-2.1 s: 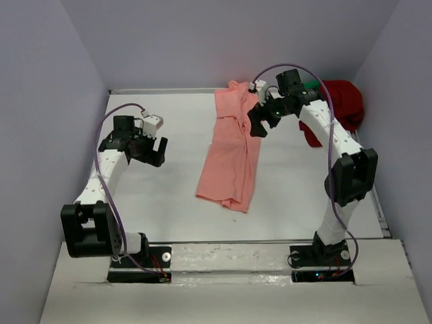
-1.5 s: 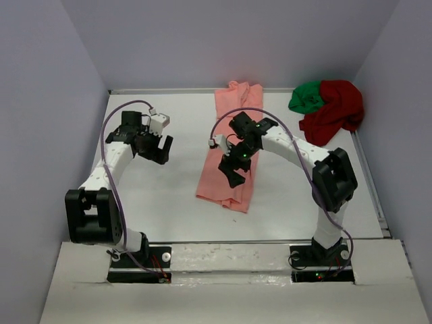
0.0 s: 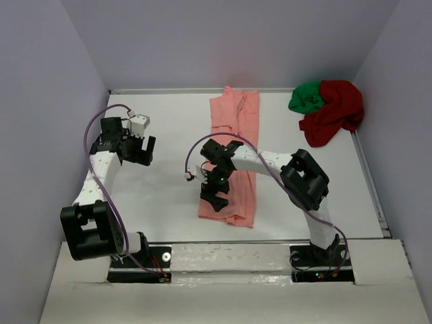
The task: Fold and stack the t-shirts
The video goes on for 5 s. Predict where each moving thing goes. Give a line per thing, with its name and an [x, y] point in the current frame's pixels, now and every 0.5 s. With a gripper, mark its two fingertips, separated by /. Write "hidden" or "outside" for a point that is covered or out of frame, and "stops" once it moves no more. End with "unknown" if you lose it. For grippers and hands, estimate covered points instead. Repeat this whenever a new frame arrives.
pink t-shirt: [232, 159] [237, 165] [238, 166] [238, 166] [238, 166] [238, 166] [238, 162] [239, 155] [238, 151] stops
robot's left gripper: [131, 152]/[152, 159] [131, 153]/[152, 159] [133, 151]/[153, 158] [134, 152]/[154, 159] [135, 155]/[155, 160] [135, 155]/[155, 161] [135, 154]/[154, 159] [133, 155]/[153, 160] [134, 155]/[154, 159] [132, 151]/[153, 156] [149, 156]/[166, 163]
robot's right gripper: [216, 212]/[215, 195] [228, 219]/[226, 202] [219, 149]/[225, 128] [228, 140]/[238, 125] [228, 145]/[238, 131] [228, 139]/[238, 128] [229, 132]/[240, 120] [232, 118]/[244, 107] [234, 118]/[247, 107] [233, 118]/[243, 104] [254, 161]/[262, 151]

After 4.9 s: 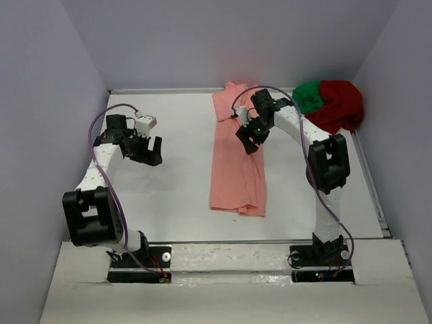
robot's left gripper: [144, 155]/[162, 161] [175, 165]/[187, 175] [195, 181]/[202, 191] [202, 194]/[207, 202] [209, 199]/[212, 206] [214, 204]/[217, 211] [211, 197]/[214, 205] [213, 204]/[215, 209] [214, 206]/[214, 206] stops
robot's right gripper: [247, 153]/[254, 144] [271, 180]/[280, 168] [264, 194]/[269, 187] [256, 199]/[259, 196] [256, 201]/[260, 199] [262, 200]/[268, 197] [265, 202]/[272, 199] [266, 203]/[273, 199] [267, 204]/[275, 199] [267, 206]/[273, 202] [267, 210]/[272, 208]

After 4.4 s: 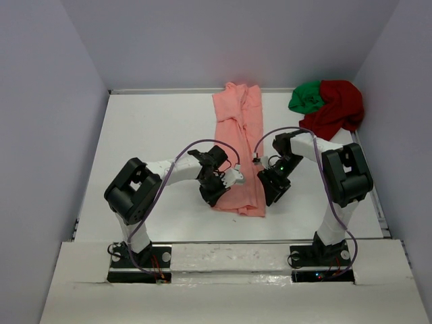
pink t-shirt: [238, 151] [238, 151] [238, 151] [238, 151] [238, 150] [238, 147] [237, 139] [237, 135] [238, 132] [238, 128] [238, 127]
robot's left gripper: [214, 206]/[214, 206] [216, 204]/[216, 204] [216, 203]/[216, 203] [215, 202]/[215, 202] [215, 202]/[215, 202] [214, 195]/[214, 195] [209, 175]/[209, 175] [207, 168]/[207, 168] [214, 153]/[214, 153] [212, 145]/[212, 145] [211, 145]/[211, 145]
robot's right gripper: [267, 206]/[273, 202] [267, 210]/[272, 207] [263, 211]/[268, 209] [260, 213]/[264, 212] [262, 212]/[262, 212] [262, 201]/[262, 201] [259, 185]/[259, 185] [258, 178]/[258, 178] [259, 166]/[259, 166] [264, 145]/[264, 145] [261, 144]/[261, 144]

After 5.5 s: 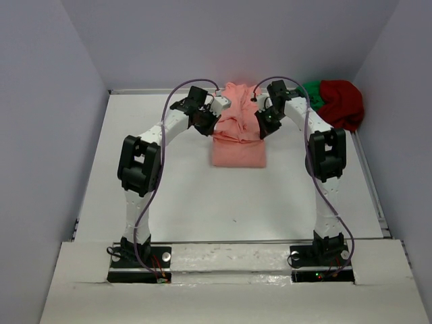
robot's left gripper: [213, 133]/[213, 133] [214, 131]/[214, 131] [212, 136]/[212, 136] [200, 118]/[215, 129] [142, 111]/[164, 120] [129, 145]/[150, 151] [130, 143]/[151, 150] stops
robot's right gripper: [261, 138]/[261, 138] [261, 136]/[261, 136] [257, 137]/[262, 135] [255, 137]/[268, 131] [242, 135]/[254, 119] [241, 148]/[249, 129] [239, 134]/[246, 115] [238, 134]/[245, 115] [238, 141]/[245, 122] [235, 132]/[242, 114] [238, 116]/[245, 97]

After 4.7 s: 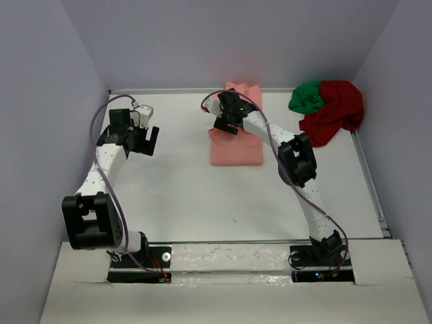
robot's left gripper: [131, 142]/[153, 148] [135, 142]/[156, 149] [171, 150]/[186, 161] [197, 163]/[207, 172] [208, 161]/[214, 168] [212, 162]/[217, 167] [214, 163]/[217, 167] [215, 162]/[218, 166] [219, 166]/[219, 166] stops
robot's right gripper: [235, 126]/[242, 107] [242, 115]/[249, 96] [261, 124]/[274, 105] [264, 178]/[277, 163] [261, 176]/[273, 164] [260, 167]/[272, 156] [261, 163]/[274, 153] [258, 161]/[270, 152] [258, 164]/[267, 156] [262, 168]/[270, 163] [262, 162]/[263, 161]

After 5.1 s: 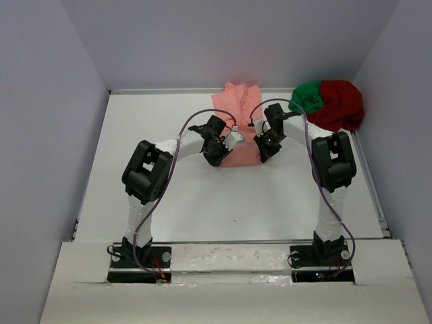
robot's left gripper: [219, 166]/[219, 166] [220, 158]/[220, 158] [223, 158]/[223, 158] [223, 152]/[223, 152] [223, 132]/[223, 132] [220, 123]/[220, 123] [218, 116]/[218, 116] [217, 110]/[217, 110] [216, 109]/[216, 109] [212, 103]/[212, 103] [215, 104]/[215, 104]
robot's right gripper: [262, 162]/[262, 162] [267, 157]/[267, 157] [271, 153]/[271, 153] [271, 149]/[271, 149] [263, 135]/[263, 135] [265, 121]/[265, 121] [263, 110]/[263, 110] [259, 110]/[259, 110] [257, 109]/[257, 109] [260, 102]/[260, 102] [262, 105]/[262, 105]

